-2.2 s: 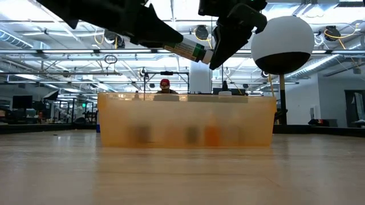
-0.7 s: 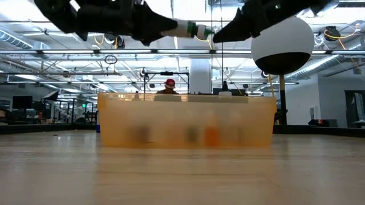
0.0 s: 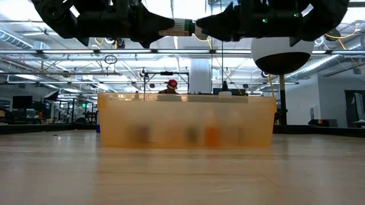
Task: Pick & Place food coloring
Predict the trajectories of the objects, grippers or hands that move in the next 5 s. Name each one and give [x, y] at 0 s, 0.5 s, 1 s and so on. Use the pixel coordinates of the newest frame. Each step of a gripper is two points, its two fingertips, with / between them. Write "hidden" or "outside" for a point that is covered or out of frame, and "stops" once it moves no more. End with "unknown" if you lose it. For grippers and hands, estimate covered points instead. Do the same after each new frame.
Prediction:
green food coloring bottle: [182, 27] [181, 28] [182, 31] [201, 36] [196, 68] [199, 103] [198, 112] stops
robot's left gripper: [177, 26]/[176, 21] [177, 28]/[176, 23] [177, 30]/[177, 25] [163, 17]/outside [162, 26]/[159, 14] [161, 28]/[158, 17] [161, 28]/[158, 18] [161, 29]/[158, 18] [161, 29]/[158, 17] [156, 47]/[158, 39] [120, 62]/[131, 59]
robot's right gripper: [198, 21]/[198, 25] [189, 24]/[190, 27] [191, 35]/[192, 35] [210, 30]/[207, 28] [211, 67]/[205, 67] [212, 89]/[206, 88] [214, 99]/[209, 98] [218, 103]/[212, 102] [209, 95]/[199, 89] [213, 13]/[212, 19] [258, 19]/[259, 23]

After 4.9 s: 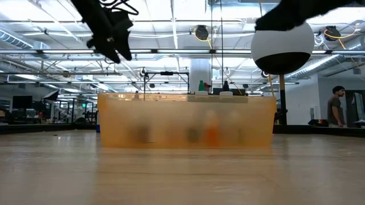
blue food coloring bottle: [102, 115] [102, 115] [102, 115] [104, 115] [104, 115] [104, 115] hidden [117, 78] [137, 67] [140, 108] [139, 110]
robot's left gripper: [124, 65]/[135, 62] [106, 72]/[116, 70] [103, 98]/[115, 97] [102, 101]/[114, 101] [105, 97]/[116, 98] [103, 112]/[114, 114] [105, 113]/[110, 114] [108, 80]/[113, 77] [143, 52]/[145, 46] [137, 105]/[140, 106] [139, 91]/[146, 89]
robot's right gripper: [254, 16]/[254, 21] [277, 31]/[277, 36] [281, 41]/[281, 45] stops

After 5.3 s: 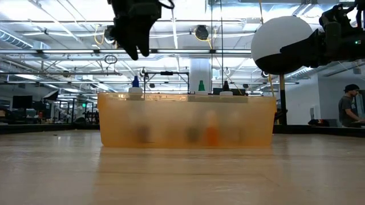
purple food coloring bottle: hidden hidden hidden hidden [145, 56] [163, 53] [167, 95] [166, 109] stops
robot's left gripper: [139, 62]/[149, 59] [134, 84]/[143, 83] [133, 109]/[141, 110] [131, 114]/[135, 115] [136, 74]/[140, 73] [162, 41]/[165, 35] [164, 94]/[167, 93] [162, 109]/[165, 109] [176, 84]/[184, 76] [145, 31]/[143, 22] [108, 66]/[104, 55]

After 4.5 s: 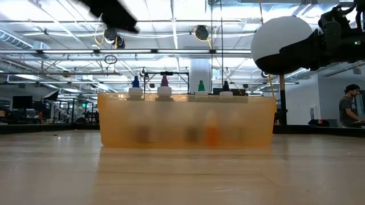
robot's left gripper: [145, 31]/[143, 22] [108, 66]/[104, 55] [99, 59]/[90, 46] [97, 70]/[93, 56] stops
robot's right gripper: [280, 47]/[280, 52] [280, 47]/[280, 52] [281, 56]/[281, 60] [281, 44]/[279, 50] [281, 39]/[280, 47] stops

